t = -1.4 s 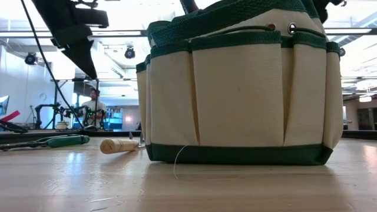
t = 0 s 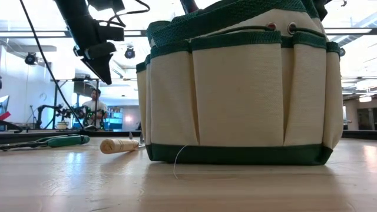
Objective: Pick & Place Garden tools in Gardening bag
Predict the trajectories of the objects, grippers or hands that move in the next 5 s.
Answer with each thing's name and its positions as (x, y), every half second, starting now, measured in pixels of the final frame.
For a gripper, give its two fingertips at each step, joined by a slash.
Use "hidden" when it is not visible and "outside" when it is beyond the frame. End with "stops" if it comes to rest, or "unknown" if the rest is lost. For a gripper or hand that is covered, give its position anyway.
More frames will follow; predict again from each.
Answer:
robot's left gripper: (106, 81)/(110, 83) (97, 79)/(102, 82) (97, 80)/(102, 82) (91, 82)/(95, 84) (91, 81)/(96, 83) (92, 81)/(96, 83) (92, 81)/(96, 83) (92, 81)/(96, 83) (102, 79)/(106, 80) (164, 32)/(167, 25) outside
robot's right gripper: (252, 79)/(252, 81) (276, 108)/(273, 109) (274, 116)/(266, 116) (279, 122)/(268, 122) (275, 137)/(266, 135) (282, 146)/(274, 144) (280, 141)/(277, 140) (286, 96)/(284, 96) (273, 46)/(272, 47) outside outside

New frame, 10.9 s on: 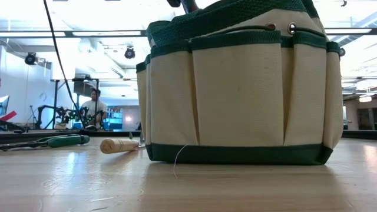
wooden-handled trowel: hidden hidden hidden hidden hidden (370, 3) (374, 3) (365, 7) (330, 6) (315, 6) hidden
robot's right gripper: outside outside outside outside outside outside outside outside outside outside (289, 14)/(286, 19)

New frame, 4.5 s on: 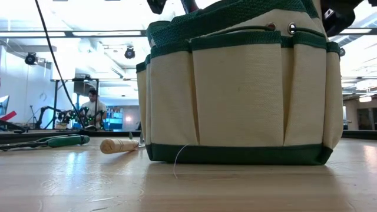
beige and green gardening bag: (240, 84) (240, 84) (241, 84) (247, 83) (253, 83) (260, 83) stops
wooden-handled trowel: (315, 6) hidden hidden hidden hidden hidden hidden hidden (347, 25) (354, 26) (354, 26)
robot's left gripper: outside outside outside outside outside outside outside outside outside outside (114, 40)/(115, 27)
robot's right gripper: outside (289, 14)/(286, 19) (291, 19)/(288, 24) (309, 28)/(305, 33) (305, 52)/(302, 56) (306, 69)/(304, 73) (310, 49)/(300, 66) (332, 17)/(314, 42) outside/(350, 18) outside/(376, 41) outside

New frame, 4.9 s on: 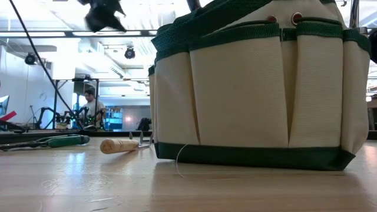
robot's left gripper: (126, 31)/(126, 16) (80, 66)/(85, 58) (69, 89)/(77, 86) (61, 108)/(72, 106) (56, 117)/(66, 116) (53, 133)/(64, 132) (78, 118)/(87, 112) (107, 104)/(116, 86) (108, 126)/(123, 113) (116, 144)/(135, 136) (121, 147)/(139, 139)
robot's right gripper: outside (366, 27)/(366, 27) (363, 29)/(363, 29) (361, 29)/(361, 29) (351, 32)/(351, 32) (348, 32)/(348, 32) (344, 31)/(344, 31) stops

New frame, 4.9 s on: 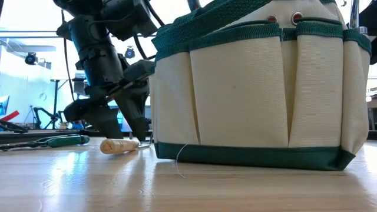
wooden-handled hand rake: (127, 144) (122, 144) (113, 144) (96, 143) (96, 143) (96, 143) (96, 143) (96, 144) (120, 104) (151, 65) hidden
robot's left gripper: (122, 146)/(141, 138) (116, 151)/(134, 146) (105, 153)/(121, 151) (95, 155)/(104, 155) (108, 152)/(110, 154) (108, 152)/(108, 154) (99, 154)/(98, 156) (104, 153)/(104, 154) (130, 105)/(131, 104) (160, 62)/(161, 60) outside
robot's right gripper: (344, 31)/(344, 31) (344, 31)/(344, 32) (344, 31)/(344, 32) (344, 31)/(344, 31) (344, 31)/(344, 31) (344, 31)/(344, 31) (344, 31)/(344, 31) (344, 31)/(344, 31) (344, 31)/(344, 32) (343, 31)/(343, 32) (309, 21)/(309, 21)

